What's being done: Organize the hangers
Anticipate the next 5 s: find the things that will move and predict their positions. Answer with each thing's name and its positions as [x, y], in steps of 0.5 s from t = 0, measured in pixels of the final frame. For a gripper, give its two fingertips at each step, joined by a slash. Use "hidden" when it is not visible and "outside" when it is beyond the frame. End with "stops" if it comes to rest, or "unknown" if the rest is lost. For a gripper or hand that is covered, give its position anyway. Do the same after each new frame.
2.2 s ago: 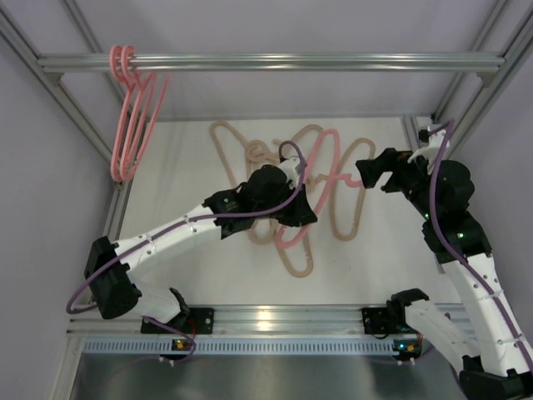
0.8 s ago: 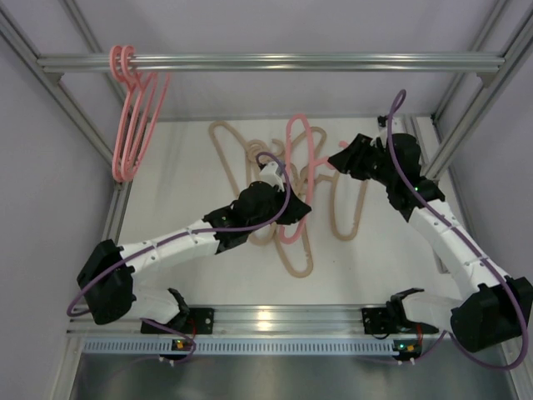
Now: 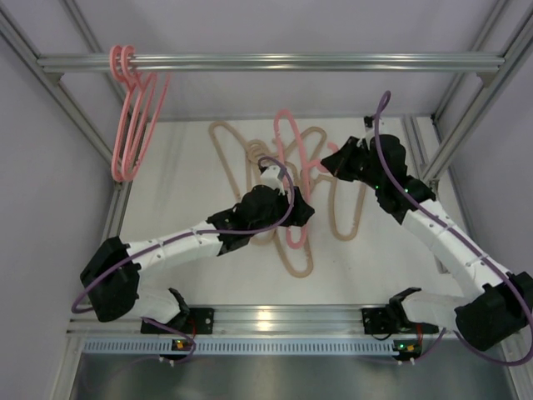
pink plastic hanger: [299, 175] [302, 174] [304, 176] [305, 174] [296, 172] [269, 154] [225, 127] [204, 120] [190, 117] [168, 114] [154, 113]
robot's left gripper: [294, 208]/[314, 210] [291, 207]/[321, 216] [289, 208]/[313, 216] [296, 216]/[297, 216] [285, 209]/[286, 210] [258, 199]/[260, 200] [212, 158]/[213, 158] [200, 145]/[201, 145] [181, 148]/[183, 148] [168, 145]/[169, 144] [145, 146]/[168, 142]
robot's right gripper: [323, 161]/[323, 161] [322, 156]/[322, 156] [321, 161]/[321, 161] [322, 162]/[322, 162] [310, 145]/[339, 153] [342, 141]/[371, 147] [335, 166]/[364, 168] [333, 169]/[361, 170] [331, 171]/[358, 172] [327, 174]/[353, 173] [321, 179]/[347, 179]

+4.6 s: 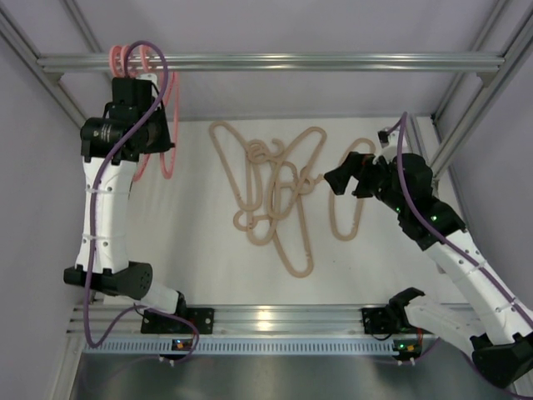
pink plastic hanger: [165, 113] [153, 113] stops
beige plastic hanger: [291, 168] [291, 168] [291, 168] [291, 168] [291, 168] [291, 168] [292, 171] [299, 183] [300, 195] [301, 199] [301, 200]
robot's left gripper: [165, 145]/[167, 144] [140, 146]/[171, 141] [160, 152]/[192, 144] [247, 177]/[274, 175] [270, 188]/[289, 185] [268, 194]/[280, 192] [270, 195]/[274, 195] [276, 203]/[279, 204] [270, 211]/[274, 213] stops
robot's right gripper: [326, 174]/[353, 174] [320, 180]/[346, 179] [311, 188]/[335, 187] [310, 198]/[334, 197] [312, 200]/[336, 199] [311, 202]/[335, 200] [311, 201]/[335, 199] [312, 198]/[336, 195] [296, 169]/[318, 161] [283, 178]/[297, 169] [288, 180]/[289, 179]

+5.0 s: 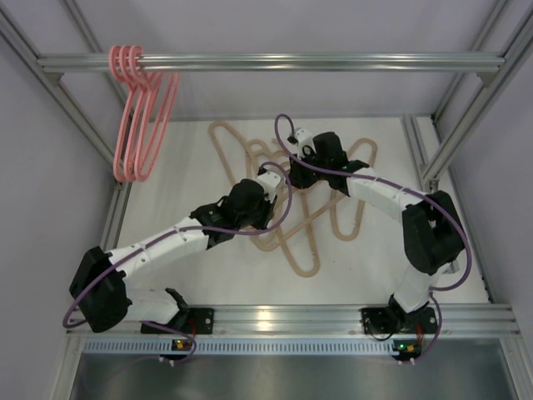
beige plastic hanger: [301, 200] [303, 196] [302, 191] [301, 189] [274, 172] [239, 135] [204, 114] [188, 113] [182, 114] [175, 114] [163, 113]
robot's left gripper: [268, 212]/[273, 215] [255, 196]/[281, 205] [271, 208]/[288, 215] [281, 218]/[282, 218] [258, 207]/[259, 208] [223, 170]/[224, 170] [196, 144]/[198, 145] [182, 148]/[184, 148] [179, 154]/[181, 154] [175, 153]/[176, 153] [166, 154]/[171, 153]
robot's right gripper: [288, 180]/[289, 179] [294, 170]/[295, 169] [295, 164]/[297, 163] [296, 163]/[297, 162] [291, 169]/[313, 153] [308, 176]/[330, 158] [312, 187]/[333, 168] [311, 191]/[332, 173] [310, 192]/[331, 174] [309, 194]/[329, 176] [307, 196]/[327, 179]

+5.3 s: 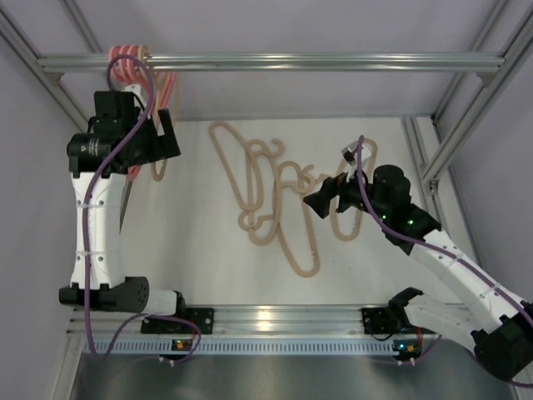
beige plastic hanger: [245, 162] [245, 162] [245, 162] [245, 162] [246, 163] [247, 166] [257, 168] [266, 170] [269, 173] stops
robot's left gripper: [146, 158]/[178, 149] [160, 168]/[192, 157] [231, 165]/[262, 163] [252, 191]/[272, 192] [257, 188]/[267, 188] [261, 193]/[264, 192] [269, 189]/[272, 189] [268, 200]/[271, 200] [272, 208]/[275, 208] stops
robot's right gripper: [304, 197]/[325, 184] [303, 199]/[326, 191] [305, 200]/[329, 193] [309, 205]/[333, 199] [310, 208]/[334, 202] [310, 207]/[334, 202] [307, 190]/[330, 183] [299, 159]/[317, 155] [299, 144]/[314, 146] [300, 150]/[314, 153] [308, 146]/[323, 151]

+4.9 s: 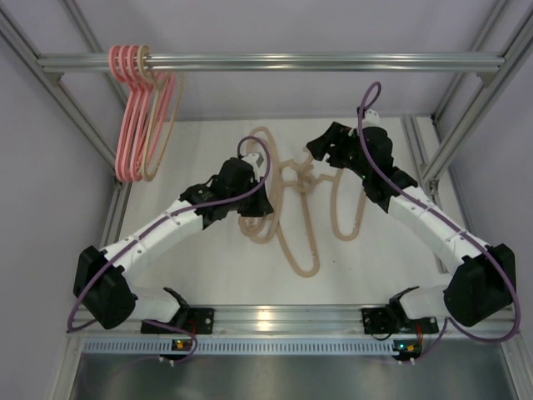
beige plastic hanger: [268, 177] [274, 177] [282, 178] [297, 179] [309, 182] [309, 183] [302, 180] [276, 160] [242, 130] [215, 119] [195, 115]
robot's left gripper: [269, 210]/[272, 210] [276, 209]/[280, 209] [277, 213]/[284, 214] [270, 212]/[298, 218] [290, 212]/[317, 225] [296, 218]/[298, 218] [287, 216]/[288, 217] [255, 191]/[256, 191] [225, 162]/[226, 162] [202, 147]/[203, 147] [186, 148]/[187, 148]
robot's right gripper: [309, 144]/[326, 149] [307, 155]/[313, 157] [310, 158]/[310, 158] [323, 158]/[323, 158] [329, 162]/[329, 162] [330, 163]/[330, 163] [326, 148]/[348, 161] [352, 144]/[376, 151] [343, 166]/[367, 168] [341, 168]/[364, 169] [338, 173]/[359, 174]

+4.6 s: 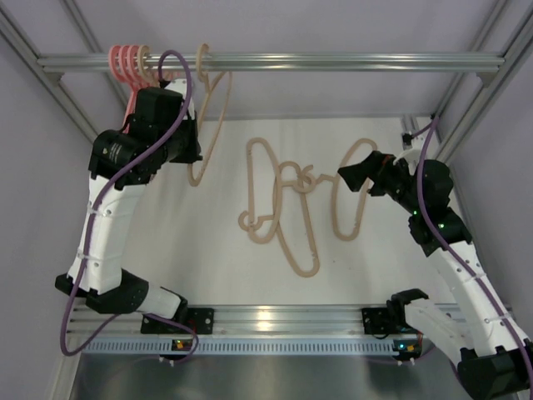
beige plastic hanger: [207, 117] [190, 114] [174, 113] [167, 113] [162, 113] stops
beige plastic hanger: [270, 189] [270, 189] [270, 189] [270, 189] [270, 189] [270, 189] [270, 189] [270, 191] [273, 188] [281, 187] [287, 189]
robot's left gripper: [196, 149]/[198, 149] [182, 148]/[182, 148] [172, 144]/[173, 144] [145, 152]/[180, 144] [214, 160]/[249, 160] [266, 198]/[289, 204] [275, 209]/[291, 213] [281, 208]/[285, 208] [281, 204]/[284, 204] [289, 208]/[293, 208] [294, 209]/[297, 209]
robot's right gripper: [340, 169]/[363, 170] [337, 174]/[358, 175] [335, 174]/[356, 174] [329, 182]/[350, 184] [327, 186]/[347, 189] [328, 188]/[349, 192] [329, 192]/[351, 197] [330, 193]/[352, 198] [329, 192]/[351, 196] [323, 173]/[342, 175] [321, 171]/[326, 172]

